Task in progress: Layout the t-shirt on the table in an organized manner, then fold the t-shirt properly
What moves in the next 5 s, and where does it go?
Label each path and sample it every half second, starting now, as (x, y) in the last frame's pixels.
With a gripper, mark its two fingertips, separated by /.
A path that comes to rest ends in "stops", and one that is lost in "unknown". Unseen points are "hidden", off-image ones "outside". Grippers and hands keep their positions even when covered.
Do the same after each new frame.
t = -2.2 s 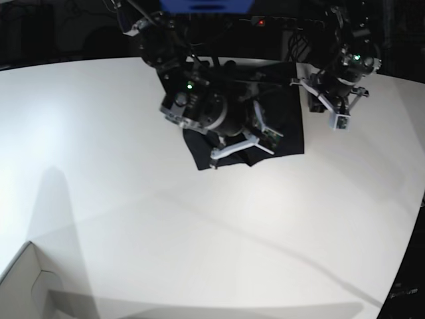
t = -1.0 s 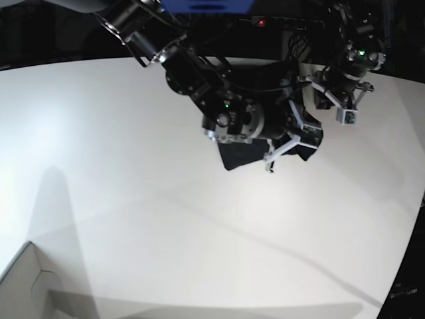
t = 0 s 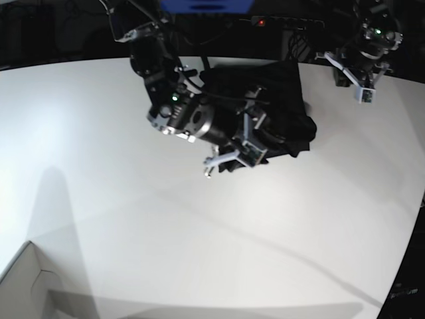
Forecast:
black t-shirt: (259, 112) (259, 112) (259, 112) (259, 110) (267, 109) stops
robot's left gripper: (338, 83)/(335, 83) (359, 85)/(356, 85) (371, 82)/(368, 81) (371, 82)/(368, 82) (374, 84)/(371, 84) (374, 85)/(371, 84) (377, 89)/(374, 89) (389, 98)/(386, 98) (348, 117)/(342, 116) (318, 144)/(313, 144) (324, 159)/(319, 158)
robot's right gripper: (283, 139)/(270, 159) (264, 102)/(251, 121) (274, 103)/(262, 121) (285, 97)/(284, 99) (312, 71)/(311, 73) (317, 58)/(308, 82) (313, 41)/(308, 64) (298, 30)/(296, 55) (265, 70)/(255, 92) (248, 74)/(236, 95) (249, 76)/(235, 98)

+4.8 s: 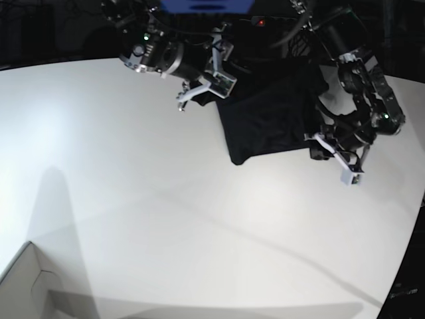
black t-shirt: (269, 106) (269, 106) (268, 106) (268, 106) (268, 106) (247, 110) (242, 128) (224, 131) (206, 134) (200, 136) (200, 136)
robot's left gripper: (316, 155)/(312, 154) (340, 139)/(333, 138) (331, 114)/(309, 113) (313, 104)/(294, 105) (301, 110)/(284, 112) (274, 120)/(270, 120) (259, 155)/(255, 152) (198, 151)/(196, 145) (193, 157)/(191, 152) (198, 179)/(191, 153) (206, 198)/(200, 170)
robot's right gripper: (248, 69)/(236, 90) (224, 97)/(208, 118) (191, 122)/(171, 139) (190, 118)/(171, 135) (190, 114)/(171, 131) (189, 109)/(170, 126) (142, 121)/(121, 133) (115, 118)/(93, 126) (114, 112)/(93, 119) stops

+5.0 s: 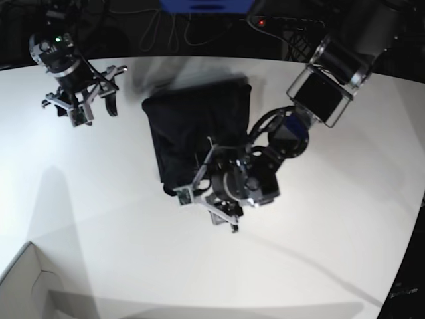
black t-shirt: (200, 136) (201, 137) (203, 135) (205, 132) (207, 130) (207, 130) (207, 130) (207, 129) (208, 128) stops
robot's left gripper: (206, 198)/(200, 170) (361, 202)/(337, 191) outside/(403, 118) outside/(406, 111) (420, 110)/(397, 109) (417, 96)/(394, 94) (422, 91)/(399, 91) (409, 76)/(385, 77) (394, 48)/(371, 48) (383, 36)/(360, 37) (335, 28)/(335, 28)
robot's right gripper: (115, 112)/(93, 120) (137, 143)/(136, 143) (203, 131)/(202, 132) (224, 108)/(223, 109) (227, 147)/(226, 148) (245, 161)/(244, 161) (253, 175)/(252, 176) (140, 144)/(139, 145) (163, 98)/(162, 98) (149, 94)/(148, 94) (96, 71)/(95, 71)

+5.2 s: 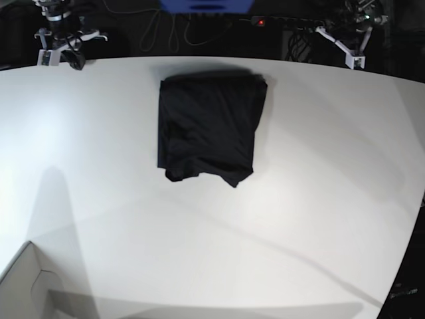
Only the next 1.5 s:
robot's left gripper: (326, 42)/(326, 42) (299, 30)/(299, 30) (300, 29)/(300, 29) (297, 19)/(297, 19)
robot's right gripper: (81, 65)/(80, 65) (91, 18)/(90, 18) (129, 2)/(128, 1) outside

